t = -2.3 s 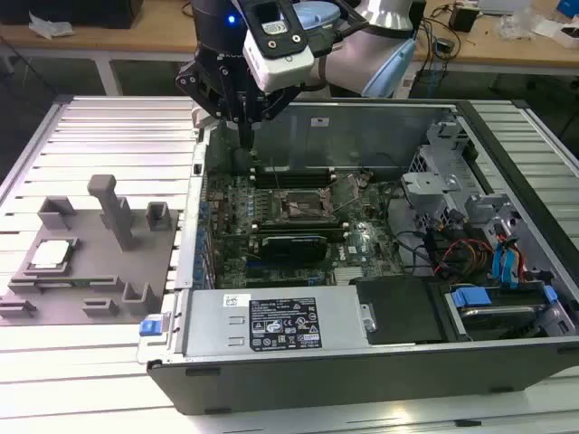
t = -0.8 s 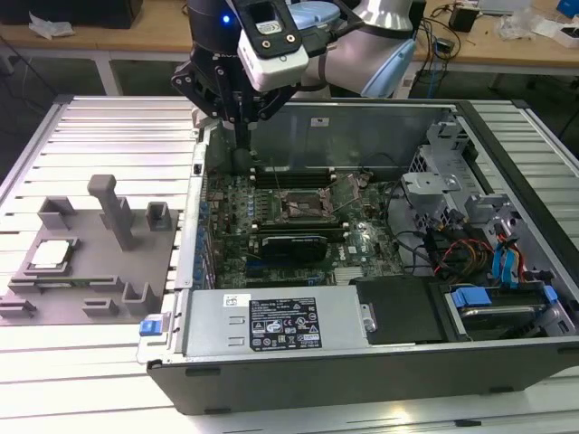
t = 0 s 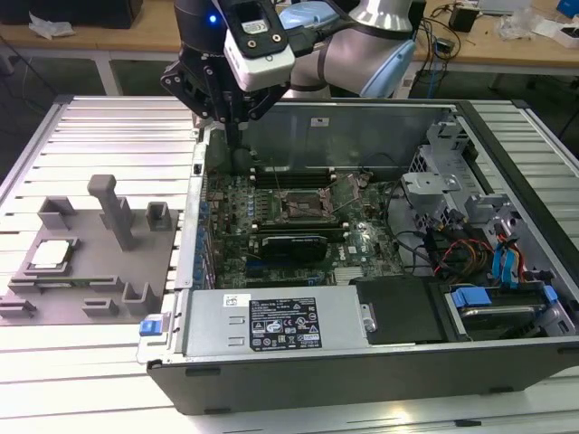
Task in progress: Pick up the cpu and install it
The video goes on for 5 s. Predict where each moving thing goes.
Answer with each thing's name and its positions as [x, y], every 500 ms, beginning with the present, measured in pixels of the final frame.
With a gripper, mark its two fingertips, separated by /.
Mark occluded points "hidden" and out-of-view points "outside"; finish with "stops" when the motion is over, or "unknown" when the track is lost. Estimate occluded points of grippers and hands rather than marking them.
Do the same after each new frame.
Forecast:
gripper: [237, 147]/[236, 147] [232, 147]/[231, 147] [226, 147]/[226, 147] [220, 147]/[220, 147] [217, 147]/[216, 147] [212, 147]/[211, 147] [206, 148]/[206, 148] [201, 148]/[200, 148] [196, 148]/[195, 148] [191, 148]/[190, 148] [183, 148]/[182, 148]

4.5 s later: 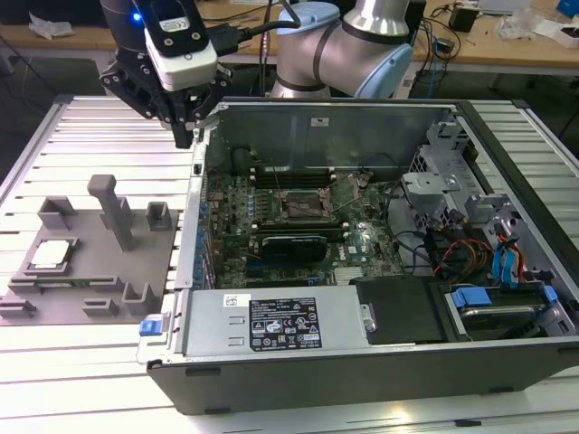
gripper: [191, 148]/[190, 148] [183, 148]/[182, 148] [178, 148]/[177, 148] [172, 148]/[171, 148] [167, 148]/[166, 148] [159, 148]/[159, 148] [146, 149]/[145, 149] [137, 149]/[136, 149] [128, 149]/[127, 149] [119, 149]/[119, 149] [110, 149]/[110, 149]

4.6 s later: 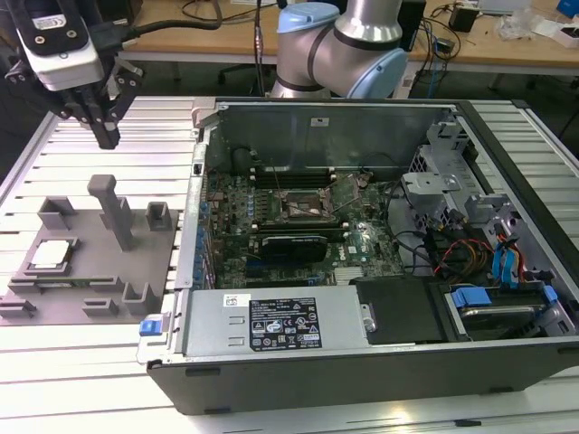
gripper: [118, 149]/[117, 149] [109, 149]/[109, 149] [103, 149]/[103, 149] [96, 149]/[95, 149] [84, 152]/[83, 152] [74, 156]/[73, 156] [64, 159]/[64, 159] [56, 161]/[56, 161] [49, 162]/[49, 162] [43, 166]/[43, 166] [41, 170]/[41, 170]

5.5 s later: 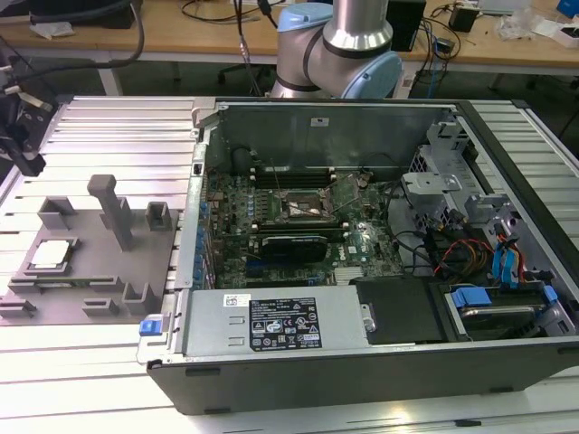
gripper: [42, 176]/[42, 176] [43, 181]/[42, 181] [42, 184]/[42, 184] [41, 186]/[40, 186] [40, 190]/[39, 190] [42, 196]/[41, 196] [45, 201]/[45, 201] stops

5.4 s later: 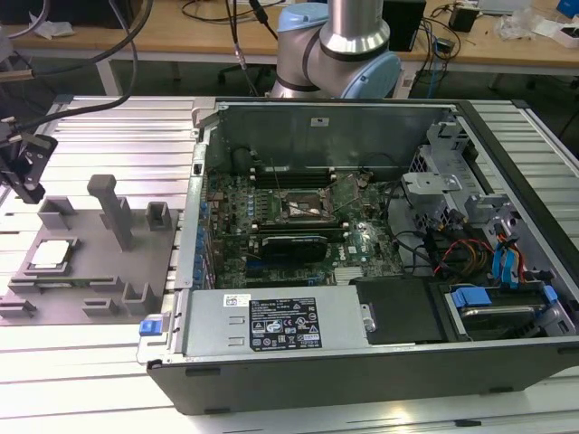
gripper: [42, 203]/[41, 203] [39, 207]/[39, 207] [38, 211]/[38, 211] [39, 216]/[38, 216] [39, 219]/[38, 219] [40, 225]/[39, 225] [41, 230]/[40, 230] [41, 234]/[41, 234] [44, 239]/[43, 239] [47, 244]/[46, 244] [48, 249]/[47, 249]

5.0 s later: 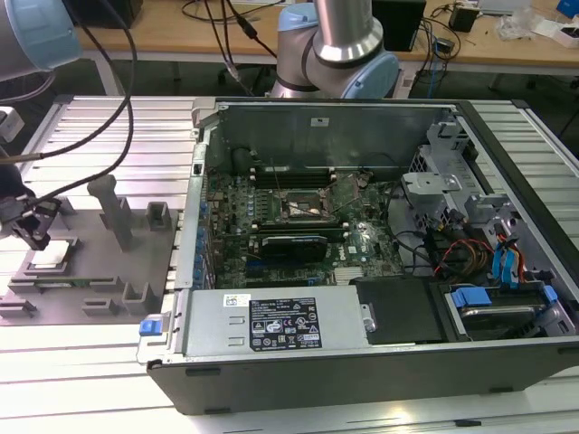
gripper: [48, 249]/[47, 249] [50, 252]/[49, 252] [54, 252]/[45, 252] [61, 252]/[37, 252] [67, 251]/[29, 251] [69, 252]/[30, 253] [71, 255]/[33, 256] [72, 257]/[34, 257] [73, 257]/[35, 258] stops

